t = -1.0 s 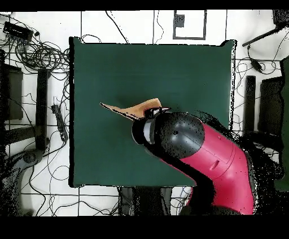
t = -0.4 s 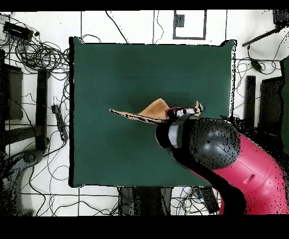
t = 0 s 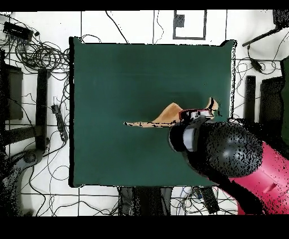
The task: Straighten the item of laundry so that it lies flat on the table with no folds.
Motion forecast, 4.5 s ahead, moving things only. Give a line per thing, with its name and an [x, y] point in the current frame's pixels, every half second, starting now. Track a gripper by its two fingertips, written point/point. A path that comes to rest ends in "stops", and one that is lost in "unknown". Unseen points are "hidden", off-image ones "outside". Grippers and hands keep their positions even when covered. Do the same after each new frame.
orange towel: [174, 117] [174, 111] [194, 101] [205, 89] [206, 77] [212, 77] [203, 74] [167, 76] [153, 79] [147, 86]
gripper: [195, 124]/[195, 124] [205, 120]/[205, 120] [228, 109]/[228, 109] [240, 88]/[240, 88] [243, 71]/[243, 71] [246, 63]/[246, 63] [229, 62]/[229, 62] [190, 61]/[190, 61] [165, 77]/[165, 77] [147, 91]/[147, 91]

